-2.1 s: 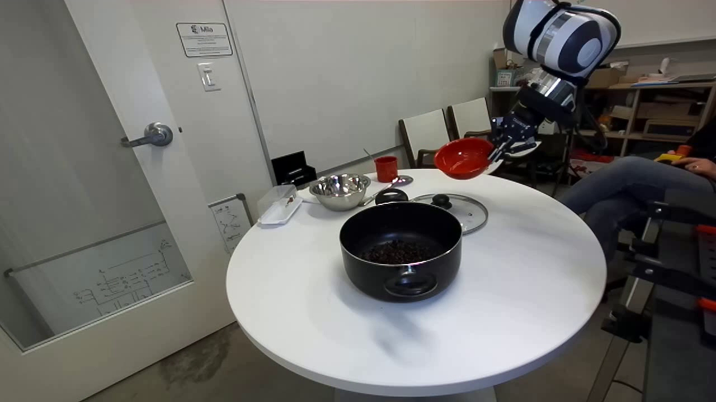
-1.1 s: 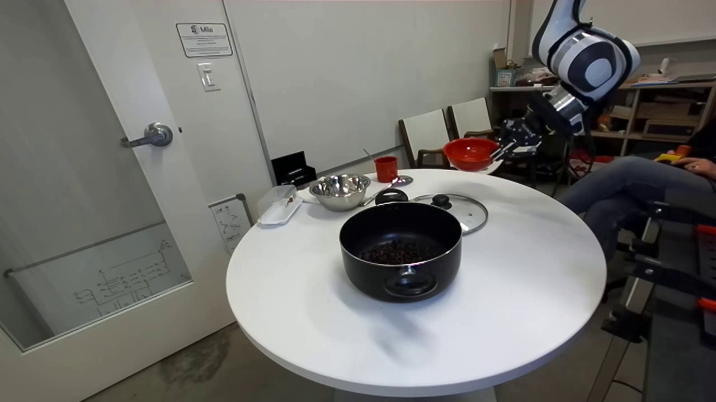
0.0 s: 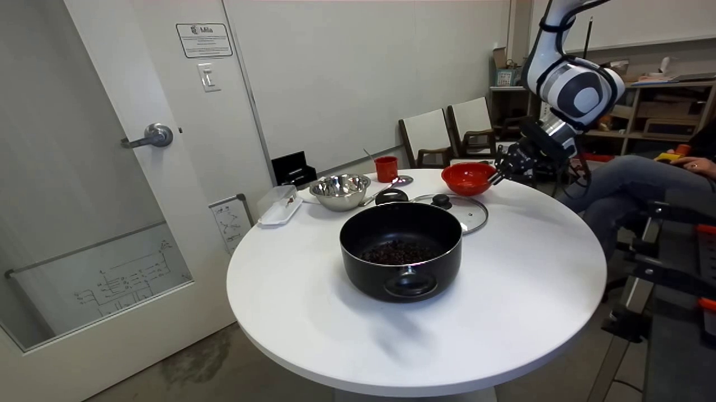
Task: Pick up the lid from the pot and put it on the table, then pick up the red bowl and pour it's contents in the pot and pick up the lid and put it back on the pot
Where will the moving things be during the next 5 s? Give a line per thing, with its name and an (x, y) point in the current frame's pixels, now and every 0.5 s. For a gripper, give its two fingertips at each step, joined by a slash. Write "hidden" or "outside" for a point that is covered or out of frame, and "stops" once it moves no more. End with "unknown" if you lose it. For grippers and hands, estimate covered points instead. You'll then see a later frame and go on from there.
gripper: (492, 186)/(490, 184) (499, 184)/(497, 182) (503, 186)/(499, 181) (507, 185)/(490, 168) (495, 162)/(468, 145) (484, 146)/(451, 140) (492, 149)/(464, 158) (494, 145)/(469, 157) (504, 147)/(482, 160) (505, 130)/(489, 144) (481, 145)/(467, 159)

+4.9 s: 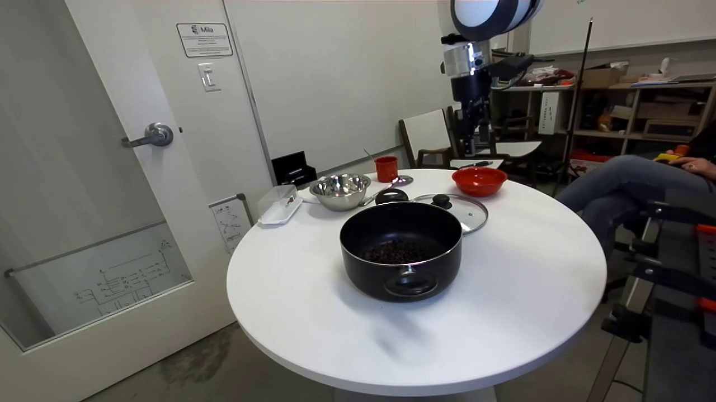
gripper: (484, 142)/(471, 156) (474, 151)/(461, 164) (457, 148)/(445, 161) (455, 149)/(442, 162) (444, 155)/(428, 167) (447, 165)/(428, 178) (449, 169)/(425, 177) (451, 172)/(425, 180) (451, 181)/(424, 190) (455, 185)/(429, 194) (456, 190)/(429, 199)

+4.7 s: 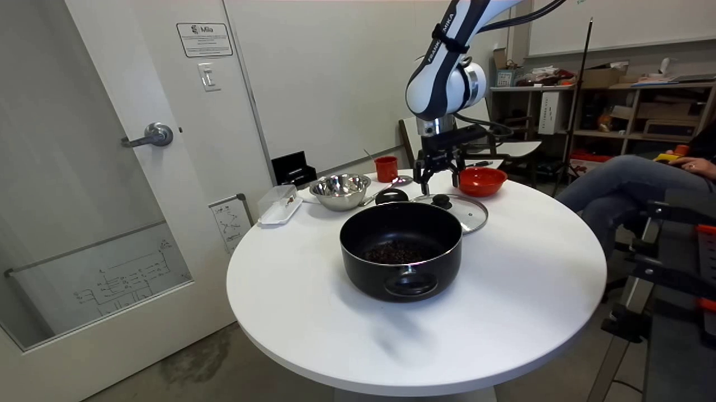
gripper: (456, 187)/(429, 196) (455, 191)/(429, 200) (451, 196)/(424, 206) (450, 197)/(424, 206) (448, 198)/(426, 206) (450, 199)/(426, 207) (444, 199)/(431, 203) (439, 202)/(439, 202) (446, 197)/(432, 201) stops

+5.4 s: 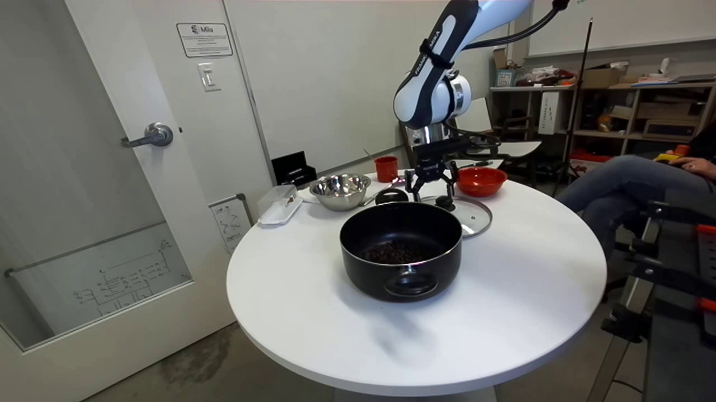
gripper: (450, 198)/(422, 206) (458, 203)/(429, 211) (469, 207)/(439, 213) (470, 207)/(439, 211) (467, 201)/(436, 205) (470, 203)/(439, 207) (465, 205)/(435, 210) (464, 202)/(435, 208) (457, 204)/(441, 207) stops

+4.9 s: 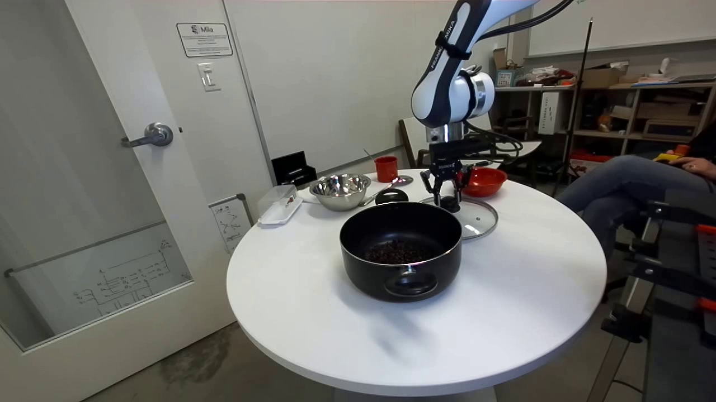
glass lid with black knob: (455, 218) (457, 216) (459, 213) (462, 205) (464, 200) (468, 189) (464, 185) (450, 189) (445, 194) stops
gripper: (457, 204)/(441, 207) (457, 203)/(441, 206) (461, 198)/(444, 201) (467, 189)/(450, 192) (470, 185)/(452, 187) (472, 174)/(454, 177) (473, 166)/(454, 169) (452, 171)/(433, 174) (449, 177)/(430, 181) stops

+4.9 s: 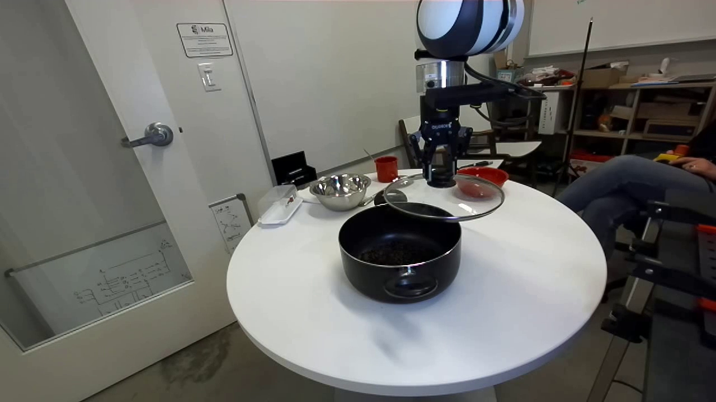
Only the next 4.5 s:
glass lid with black knob: (443, 197) (446, 202) (431, 203) (414, 205) (402, 210) (395, 216) (394, 218) (394, 220) stops
gripper: (449, 178)/(430, 181) (452, 183)/(432, 187) (436, 181)/(417, 186) (418, 184)/(399, 190) (404, 188)/(385, 194) (399, 193)/(380, 200) (396, 195)/(377, 203) (397, 197)/(378, 204) (396, 198)/(377, 205) (399, 203)/(380, 210)

